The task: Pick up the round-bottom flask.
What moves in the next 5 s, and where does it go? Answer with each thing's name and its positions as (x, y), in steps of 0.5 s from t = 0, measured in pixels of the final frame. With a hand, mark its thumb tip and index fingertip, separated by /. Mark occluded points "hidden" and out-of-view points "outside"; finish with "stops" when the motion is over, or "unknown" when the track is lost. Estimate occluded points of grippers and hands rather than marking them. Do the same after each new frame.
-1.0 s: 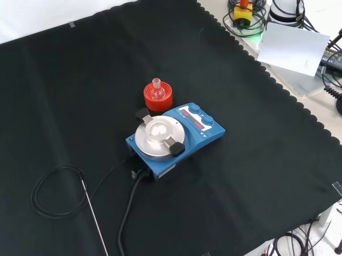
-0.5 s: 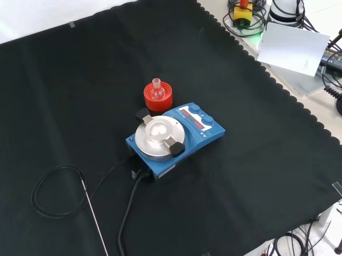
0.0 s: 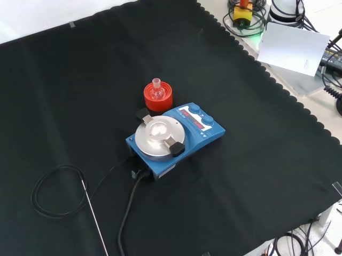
five-fingered robot hand: outside outside (153, 32)/(129, 28) (150, 48)/(127, 45) (164, 71)/(141, 68) (175, 81)/(149, 78) (171, 81)/(144, 78) (167, 83)/(141, 80) (164, 86)/(141, 83) (163, 86)/(143, 84) (162, 87)/(145, 85)

